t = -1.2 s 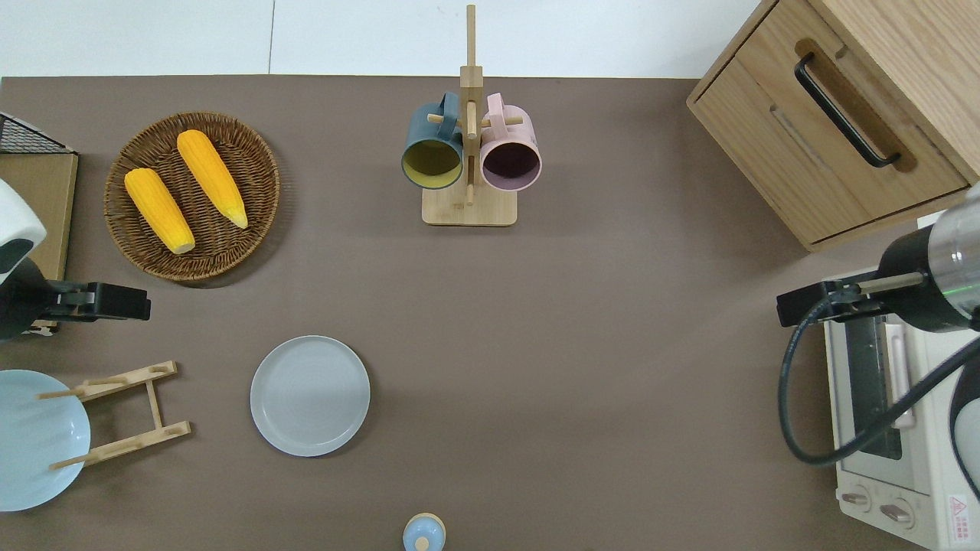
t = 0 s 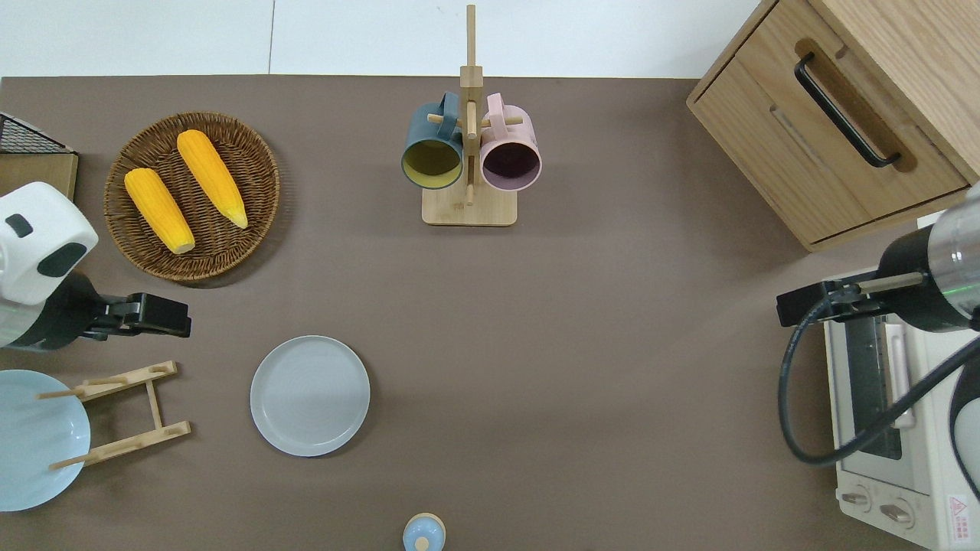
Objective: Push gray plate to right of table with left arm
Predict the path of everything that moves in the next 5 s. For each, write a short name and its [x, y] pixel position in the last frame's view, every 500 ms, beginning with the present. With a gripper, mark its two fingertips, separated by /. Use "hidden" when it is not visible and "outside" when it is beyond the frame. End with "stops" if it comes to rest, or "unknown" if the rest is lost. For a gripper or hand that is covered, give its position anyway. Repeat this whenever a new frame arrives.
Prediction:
gray plate: [309, 395] [309, 395] [309, 395] [309, 395] [309, 395] [309, 395] [313, 395] [331, 394] [365, 391] [435, 390] [507, 390]
robot's left gripper: [188, 329]/[111, 332] [219, 347]/[149, 352] [253, 378]/[191, 382] [267, 392]/[210, 397] [284, 400]/[230, 403] [283, 401]/[241, 403] [264, 399]/[259, 399] [267, 398]/[264, 398] [318, 395]/[316, 395] [379, 395]/[376, 396] [453, 398]/[451, 398]

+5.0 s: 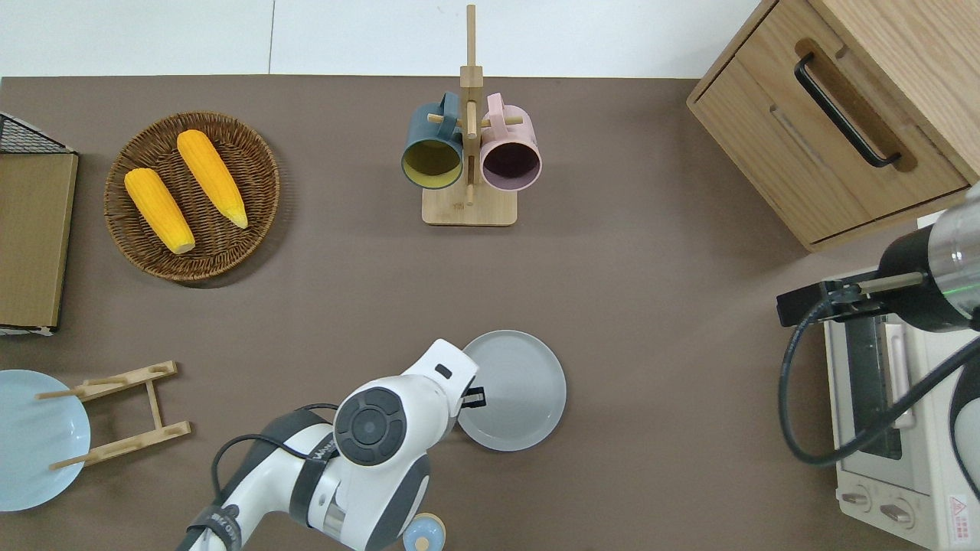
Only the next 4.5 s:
gray plate: [507, 390] [575, 390] [623, 381] [636, 380] [644, 381] stops
robot's left gripper: [453, 398]/[451, 398] [524, 402]/[522, 402] [572, 394]/[569, 395] [593, 397]/[590, 398] [603, 384]/[566, 395] [571, 365]/[516, 381] [499, 354]/[440, 365] [377, 349]/[311, 355] [281, 334]/[209, 334] [202, 324]/[123, 318]

